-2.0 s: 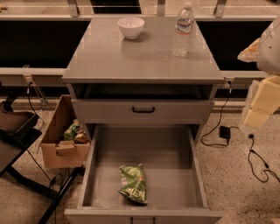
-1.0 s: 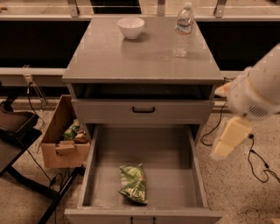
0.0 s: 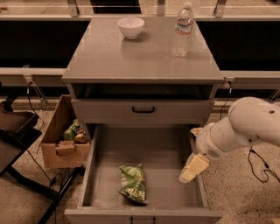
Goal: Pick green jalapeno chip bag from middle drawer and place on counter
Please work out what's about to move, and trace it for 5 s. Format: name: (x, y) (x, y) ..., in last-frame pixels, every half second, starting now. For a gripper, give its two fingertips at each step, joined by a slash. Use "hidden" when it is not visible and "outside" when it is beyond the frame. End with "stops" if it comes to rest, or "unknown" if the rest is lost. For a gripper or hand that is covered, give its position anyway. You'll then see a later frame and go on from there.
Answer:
green jalapeno chip bag: (133, 184) (133, 184) (133, 184) (133, 184) (133, 184) (131, 186) (125, 190) (126, 190) (126, 187) (124, 172) (121, 138)
robot gripper with tan fingers: (183, 181)/(191, 131) (173, 180)/(182, 133) (164, 180)/(172, 134) (144, 183)/(153, 145) (132, 190)/(141, 156) (123, 194)/(131, 165) (116, 192)/(121, 174) (118, 186)/(120, 177) (117, 179)/(118, 175) (113, 163)/(115, 159) (109, 129)/(111, 124)

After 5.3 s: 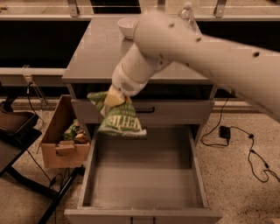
green jalapeno chip bag: (118, 115) (125, 97) (124, 84) (120, 75) (121, 50) (122, 33) (120, 28) (117, 30) (115, 31) (112, 52) (112, 52)
robot gripper with tan fingers: (105, 105)/(109, 100) (114, 86)/(117, 81) (114, 74)/(117, 70) (111, 65)/(114, 61) (114, 41)/(117, 37) (116, 21)/(120, 18) (116, 16)/(119, 13) (113, 18)/(117, 15) (112, 20)/(116, 16) (106, 27)/(111, 8) (103, 28)/(116, 2)

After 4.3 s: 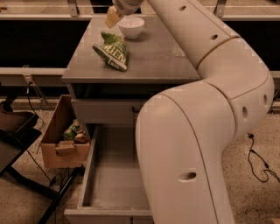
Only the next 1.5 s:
robot gripper with tan fingers: (108, 27)/(110, 10) (104, 28)/(114, 4) (108, 18)/(119, 0) outside

